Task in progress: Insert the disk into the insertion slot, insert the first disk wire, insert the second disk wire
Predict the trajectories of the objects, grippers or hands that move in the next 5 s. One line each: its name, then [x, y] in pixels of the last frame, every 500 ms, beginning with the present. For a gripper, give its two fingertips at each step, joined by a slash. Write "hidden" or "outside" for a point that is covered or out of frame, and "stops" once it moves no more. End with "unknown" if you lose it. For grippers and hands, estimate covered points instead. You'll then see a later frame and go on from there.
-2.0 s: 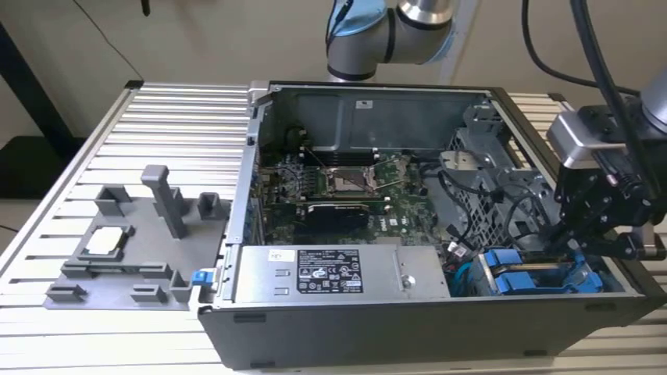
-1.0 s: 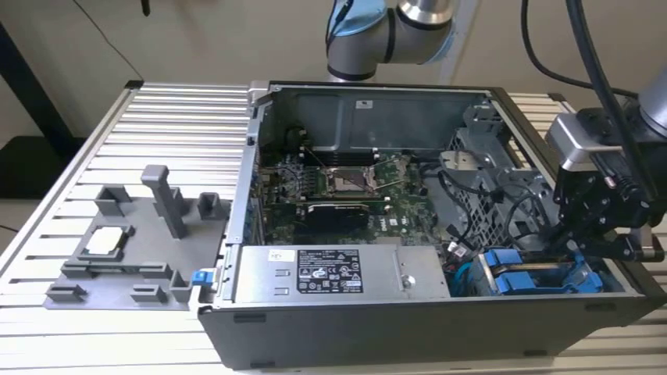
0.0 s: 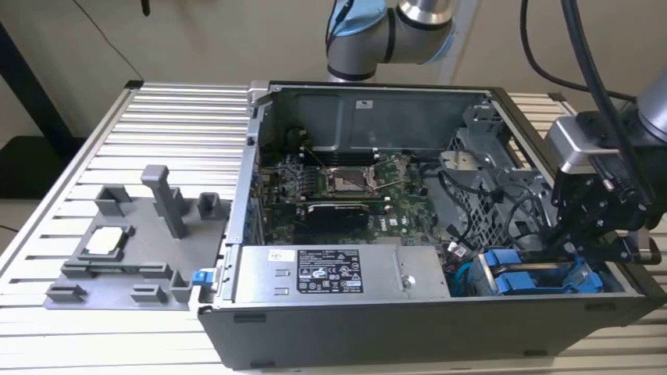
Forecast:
black looped disk wire: [527, 215] [527, 215] [528, 215] [530, 213] [534, 209] [538, 206] stops
gripper: [554, 244]/[557, 251] [551, 248]/[554, 255] [550, 248]/[554, 256] [555, 238]/[561, 251] [565, 227]/[572, 240] [573, 217]/[581, 230] [586, 203]/[594, 217] [594, 201]/[604, 215] [601, 202]/[610, 215] [596, 205]/[605, 218] [591, 207]/[601, 220]

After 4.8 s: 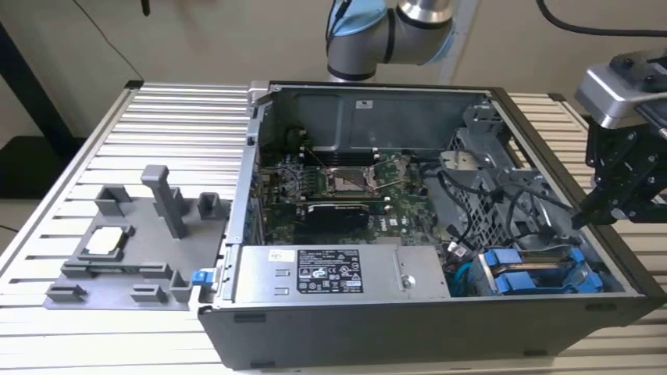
gripper: [593, 206]/[602, 220] [590, 207]/[600, 220] [584, 208]/[594, 221] [587, 210]/[598, 223] [585, 209]/[596, 222] [580, 211]/[591, 223] [580, 211]/[591, 224] [580, 212]/[591, 225] [583, 216]/[589, 223] [583, 216]/[589, 223] [578, 219]/[584, 226]

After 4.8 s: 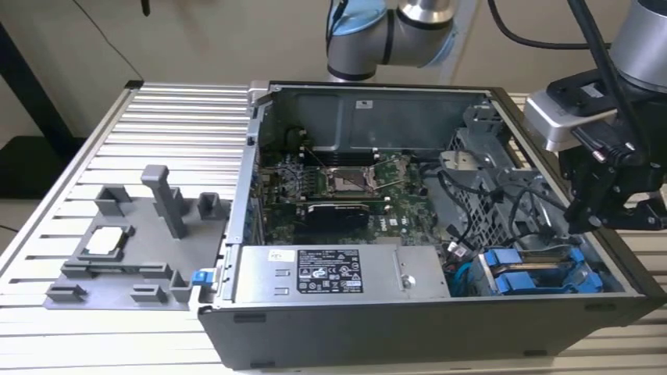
gripper: [579, 218]/[585, 225] [581, 221]/[586, 228] [580, 223]/[586, 230] [572, 224]/[577, 231] [567, 227]/[572, 234] [561, 230]/[566, 237] [560, 234]/[564, 241] [562, 236]/[567, 243] [559, 238]/[563, 244] [555, 240]/[559, 247] [555, 242]/[558, 249]

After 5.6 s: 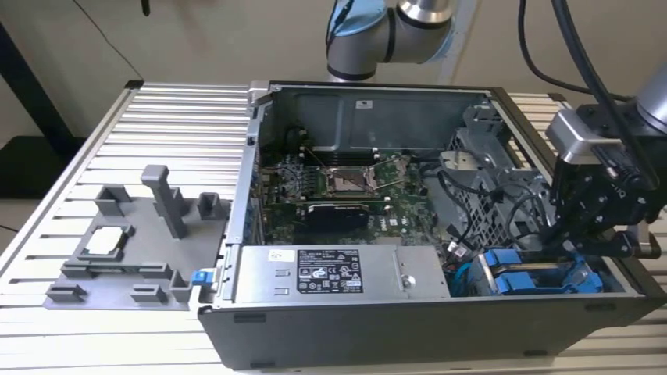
gripper: [551, 245]/[555, 251] [550, 246]/[554, 253] [550, 246]/[554, 253] [550, 246]/[553, 253] [550, 246]/[553, 253] [549, 245]/[553, 253] [547, 240]/[557, 258] [549, 237]/[559, 255] [554, 231]/[564, 248] [560, 223]/[571, 241] [564, 216]/[575, 235]

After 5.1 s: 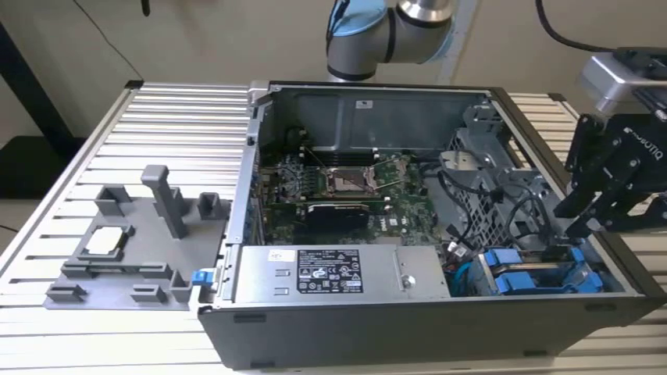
gripper: [565, 215]/[576, 233] [568, 209]/[580, 227] [561, 204]/[572, 222] [544, 195]/[554, 212] [525, 184]/[534, 200] [509, 174]/[517, 189] [507, 177]/[515, 191] [503, 182]/[512, 197] [493, 184]/[502, 199] [492, 186]/[500, 201] [490, 188]/[498, 203]

